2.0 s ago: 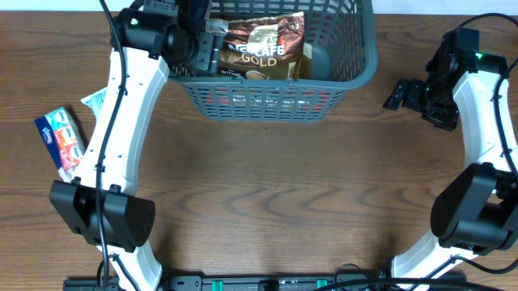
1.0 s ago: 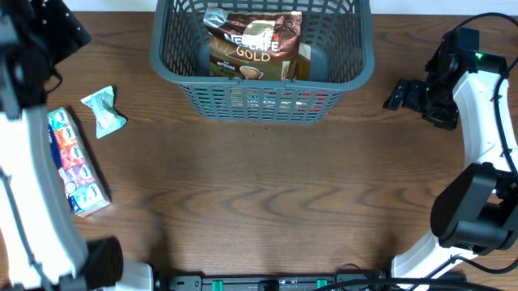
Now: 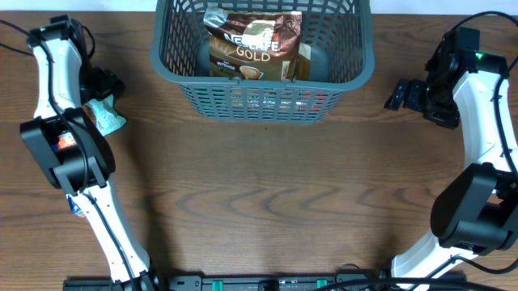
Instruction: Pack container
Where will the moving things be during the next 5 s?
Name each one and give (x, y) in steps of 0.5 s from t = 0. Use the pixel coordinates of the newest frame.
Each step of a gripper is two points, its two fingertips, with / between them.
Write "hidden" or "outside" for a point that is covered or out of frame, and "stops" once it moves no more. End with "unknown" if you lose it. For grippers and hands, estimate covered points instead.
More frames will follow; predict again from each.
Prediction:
brown Nescafe Gold pouch: (253, 47) (253, 47) (253, 47) (253, 47) (253, 47) (254, 48) (256, 51) (257, 54) stops
small mint green packet: (104, 112) (104, 112) (104, 112) (113, 116) (109, 80) (104, 44) hidden hidden hidden hidden hidden
robot's left gripper: (84, 119)/(116, 100) (86, 109)/(120, 94) (93, 115)/(126, 100) (106, 116)/(125, 107) (109, 103)/(111, 102) outside (268, 24)/(270, 27) (293, 53)/(303, 69) (250, 33)/(280, 64) (23, 67)/(82, 52) (21, 149)/(61, 120)

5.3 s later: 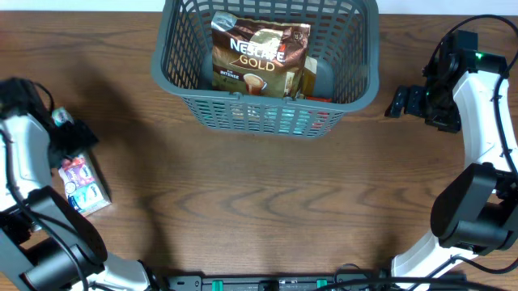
colourful tissue multipack: (73, 162) (73, 162) (73, 162) (85, 155) (97, 79) (228, 33) (288, 53) (280, 90) (277, 99) stops
robot's left gripper: (56, 172)/(91, 148) (59, 177)/(96, 156) (63, 178)/(98, 159) (90, 161)/(94, 158) (82, 77)/(91, 74) (223, 23)/(230, 33) (279, 57)/(280, 66) (265, 49)/(274, 91) (152, 11)/(198, 41) (90, 94)/(145, 105) (105, 167)/(158, 175)
robot's right gripper: (394, 115)/(433, 126) (393, 117)/(433, 129) (393, 118)/(433, 130) (394, 115)/(434, 127) (395, 89)/(432, 103) (406, 79)/(436, 99) (403, 86)/(432, 106) (406, 87)/(437, 106) (413, 53)/(455, 62) (411, 77)/(461, 84) (369, 145)/(417, 141)

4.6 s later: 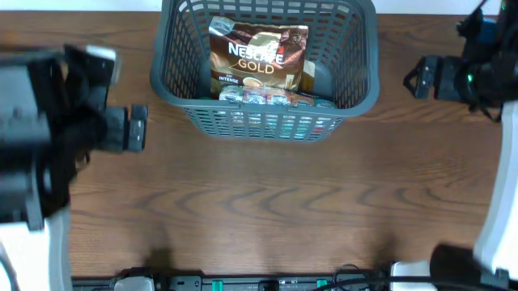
robot's left gripper: (87, 104)/(144, 115) (110, 170)/(161, 179) (112, 173)/(162, 181) (112, 173)/(162, 181) (112, 173)/(162, 181) (112, 173)/(162, 181) (112, 173)/(163, 181) (112, 173)/(163, 181) (111, 179)/(162, 188) (121, 173)/(171, 183) (123, 160)/(169, 163)
robot's right gripper: (413, 84)/(464, 91) (363, 160)/(410, 156) (368, 183)/(416, 178) (367, 201)/(413, 196) (383, 194)/(435, 191) (368, 158)/(415, 156) (360, 163)/(404, 160) stops

